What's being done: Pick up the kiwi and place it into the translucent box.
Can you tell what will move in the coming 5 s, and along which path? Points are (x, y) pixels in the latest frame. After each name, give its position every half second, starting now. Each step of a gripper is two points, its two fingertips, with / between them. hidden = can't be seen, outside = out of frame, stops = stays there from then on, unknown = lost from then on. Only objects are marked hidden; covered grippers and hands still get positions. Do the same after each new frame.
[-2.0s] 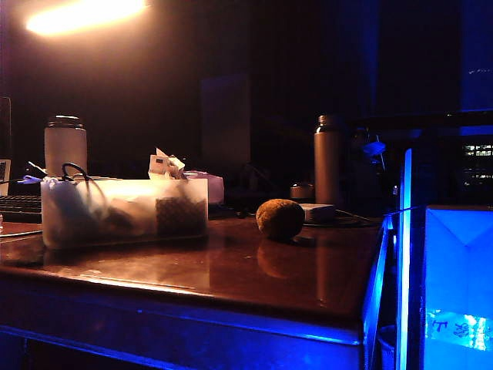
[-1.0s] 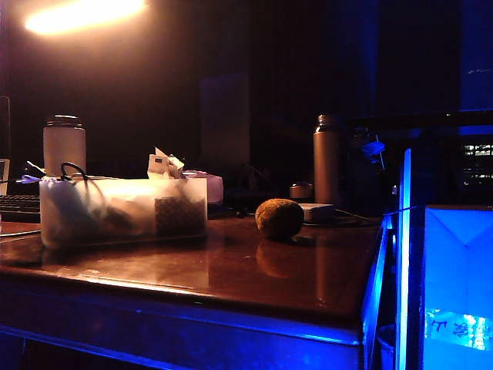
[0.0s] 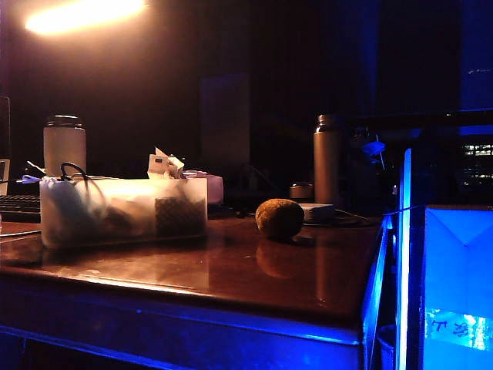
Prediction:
brown kiwi: (280, 219) (280, 219) (280, 219) (280, 219) (280, 219) (277, 220) (272, 182) (194, 103) (135, 149) (100, 160) (99, 161)
robot's right gripper: outside (340, 70)/(340, 70) (261, 159)/(302, 168) (257, 189)/(302, 191) (250, 214)/(295, 216) (250, 225)/(282, 226) (249, 193)/(281, 195) (177, 82)/(207, 93) (109, 127)/(144, 136) (129, 123)/(159, 129) (208, 111)/(208, 111)

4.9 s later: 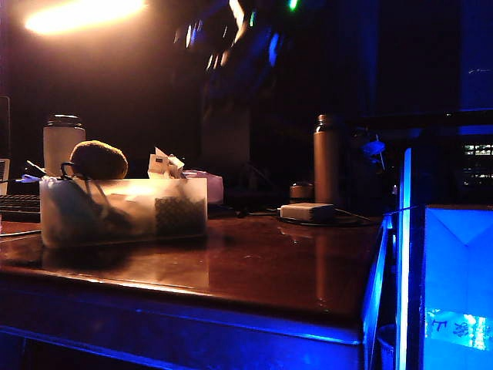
robot's right gripper: (203, 120)/(203, 120) outside outside outside outside (462, 130)/(462, 130) (480, 217)/(481, 217) outside outside outside outside

